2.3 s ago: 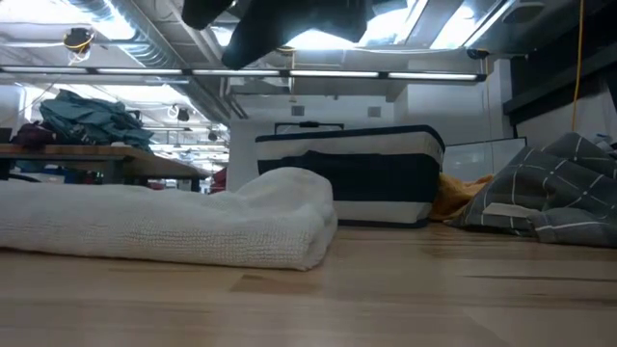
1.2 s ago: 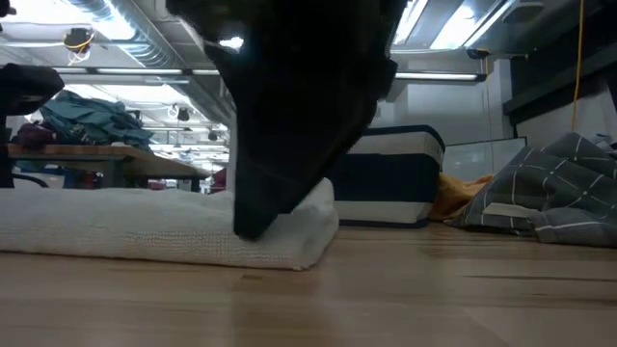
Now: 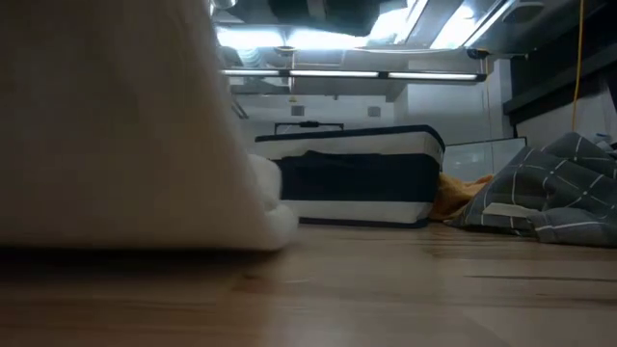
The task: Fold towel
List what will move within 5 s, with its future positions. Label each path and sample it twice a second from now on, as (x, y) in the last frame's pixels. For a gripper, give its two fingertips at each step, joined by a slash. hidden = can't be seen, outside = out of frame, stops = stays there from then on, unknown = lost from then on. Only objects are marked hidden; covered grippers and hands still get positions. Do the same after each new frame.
white towel: (125, 133) (129, 136) (132, 139) (138, 138) (147, 132) (140, 156) (138, 182) (159, 156) (129, 175) (116, 191) (139, 169)
robot's right gripper: outside (154, 35)/(161, 42) outside outside (228, 12)/(233, 17) outside outside outside outside outside outside

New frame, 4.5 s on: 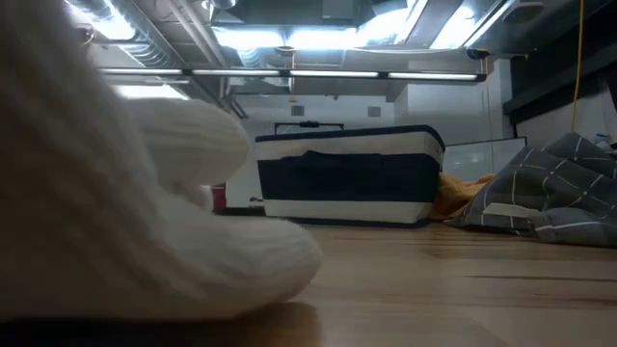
white towel: (116, 191) (139, 169) (131, 174) (120, 175) stops
robot's left gripper: outside outside outside outside outside outside outside (18, 62)/(16, 61) (42, 89)/(40, 88) (110, 100)/(108, 100) (290, 60)/(291, 60)
robot's right gripper: outside outside (263, 84)/(269, 89) (215, 96)/(265, 130) (163, 18)/(222, 71) (222, 47)/(267, 81) (211, 28)/(256, 68) outside outside outside outside

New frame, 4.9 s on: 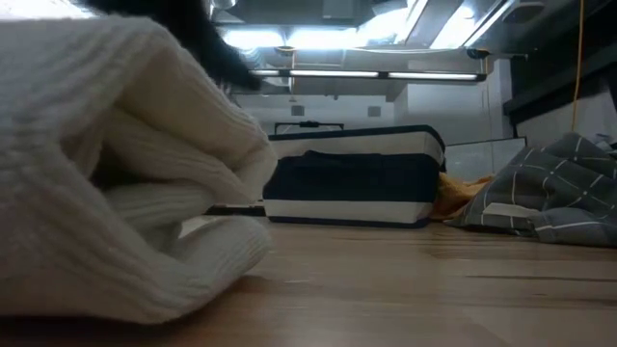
navy and white striped basket: (350, 177) (350, 177) (350, 177) (347, 177) (335, 176) (309, 166) (296, 161) (305, 167) (313, 173) (318, 177) (318, 177)
robot's left gripper: (262, 81)/(262, 81) (315, 52)/(316, 52) (304, 114)/(304, 114) (301, 157)/(301, 157) (255, 149)/(255, 150) (220, 163)/(220, 163) (240, 152)/(240, 153) (239, 92)/(239, 92) (156, 86)/(156, 86) outside outside

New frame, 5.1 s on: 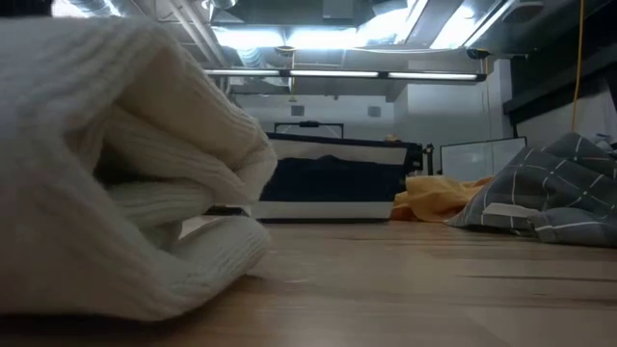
white towel: (118, 171) (115, 184) (112, 197) (111, 200) (110, 200) (110, 200) (110, 202) (110, 202) (123, 201) stops
robot's left gripper: outside (71, 231)/(71, 231) (75, 206)/(75, 206) (57, 202)/(58, 202) (86, 160)/(86, 160) (45, 173)/(45, 173) (60, 212)/(59, 213) (136, 207)/(136, 207) (185, 187)/(185, 187) (245, 130)/(245, 130) (252, 135)/(252, 135)

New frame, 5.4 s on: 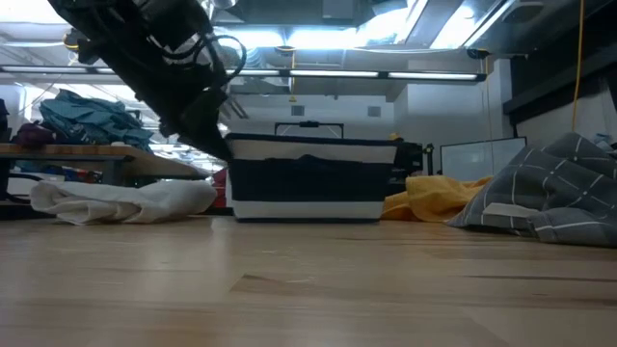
navy and white striped basket: (309, 177) (297, 177) (290, 177) (290, 177) (290, 177) (290, 177) (288, 177) stops
robot's left gripper: (226, 159)/(227, 159) (200, 150)/(200, 150) (191, 94)/(191, 94) (186, 76)/(186, 75) stops
robot's right gripper: outside outside outside outside (375, 16)/(390, 19) (397, 90)/(411, 88) (434, 149)/(446, 142) (406, 168)/(420, 164) (411, 174)/(424, 168) stops

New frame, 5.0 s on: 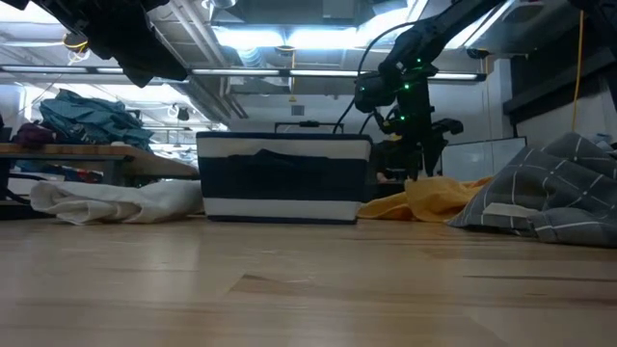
yellow towel: (440, 200) (439, 201) (439, 202) (438, 197) (426, 171) (415, 146) (415, 124) (413, 113) (401, 117) (389, 119) (378, 114)
robot's left gripper: (185, 78)/(185, 77) (185, 78)/(185, 77) (185, 78)/(185, 77) (185, 78)/(185, 77) (185, 78)/(185, 77) (190, 73)/(189, 72) (232, 12)/(232, 11) (283, 17)/(284, 3) (285, 17)/outside (205, 83)/(182, 61) (202, 131)/(190, 118)
robot's right gripper: (410, 173)/(424, 168) (425, 196)/(438, 190) (437, 198)/(438, 197) (441, 162)/(441, 162) (404, 88)/(404, 88) (396, 10)/(396, 10) outside outside outside outside outside

